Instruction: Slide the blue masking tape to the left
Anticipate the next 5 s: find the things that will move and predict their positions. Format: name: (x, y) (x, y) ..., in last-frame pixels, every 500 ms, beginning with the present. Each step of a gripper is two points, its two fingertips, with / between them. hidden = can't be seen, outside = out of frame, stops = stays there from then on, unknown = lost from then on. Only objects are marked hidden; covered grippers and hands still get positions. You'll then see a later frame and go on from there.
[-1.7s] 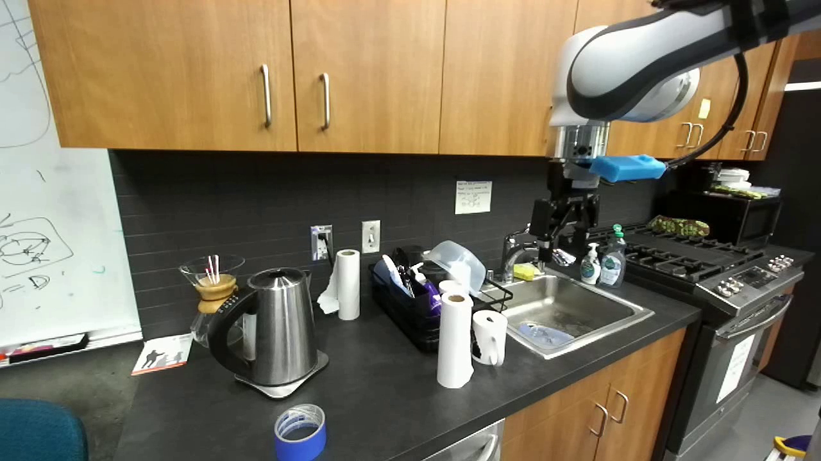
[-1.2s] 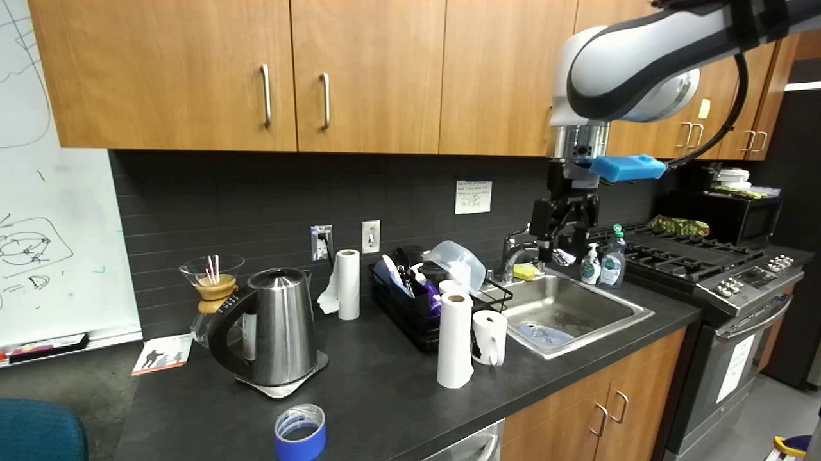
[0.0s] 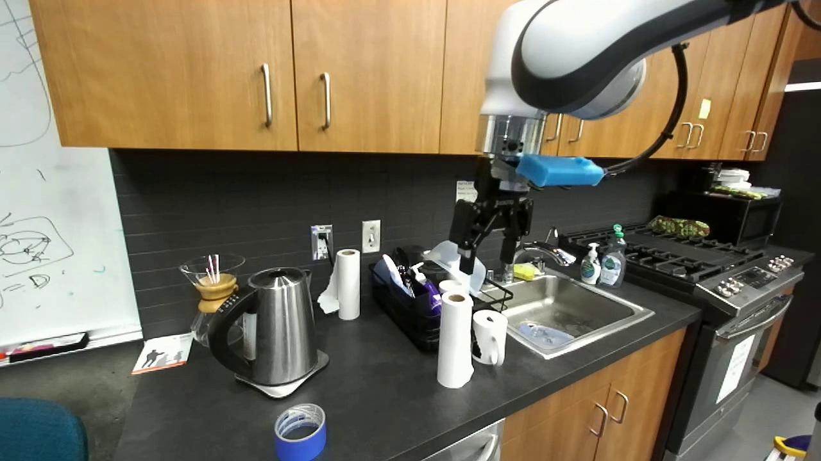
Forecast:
gripper: (503, 264)/(466, 273) (466, 280)/(429, 295) (434, 295)/(395, 314) (405, 323)/(366, 347) (403, 356)/(364, 385) (402, 332)/(357, 352) (404, 342)/(381, 353) (399, 361)/(398, 361) (378, 378)/(378, 378) (356, 393)/(356, 393) (360, 407)/(360, 407)

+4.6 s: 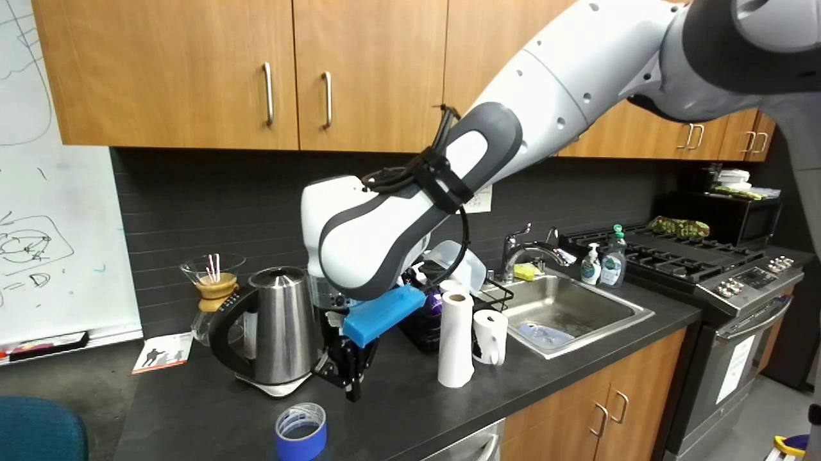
blue masking tape roll: (300, 433) (300, 433) (300, 433) (296, 434) (292, 434) (290, 434) (290, 434) (290, 434) (290, 434) (284, 435) (262, 440)
gripper: (354, 397)/(354, 397) (364, 408)/(363, 408) (364, 416)/(364, 416) (342, 427)/(342, 428) (317, 424)/(317, 424) (302, 425)/(302, 426) (340, 404)/(339, 404) (368, 392)/(368, 392) (362, 414)/(362, 414) (339, 426)/(339, 426) (302, 439)/(302, 440)

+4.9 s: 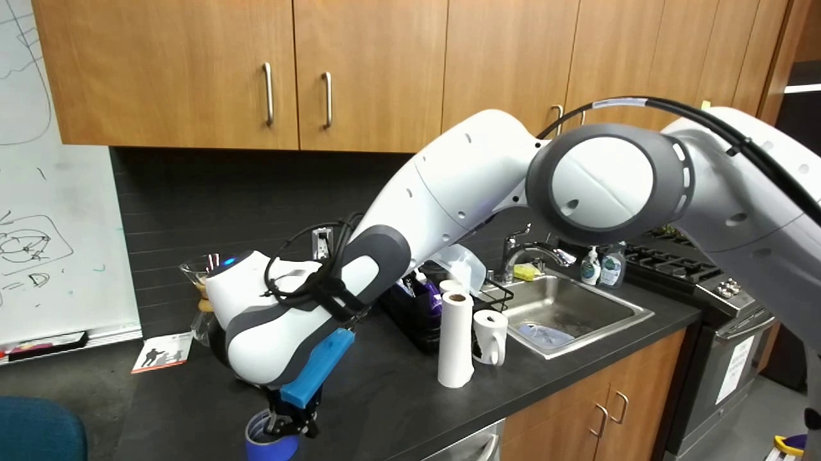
blue masking tape roll: (272, 438) (236, 446) (205, 452) stops
gripper: (314, 431)/(314, 431) (272, 460)/(272, 460) (255, 449)/(255, 449) (243, 410)/(242, 411) (242, 360)/(242, 360) (274, 295)/(273, 295) (325, 276)/(325, 276) (378, 273)/(378, 274) (437, 287)/(437, 287) (480, 308)/(477, 309) (488, 307)/(474, 314)

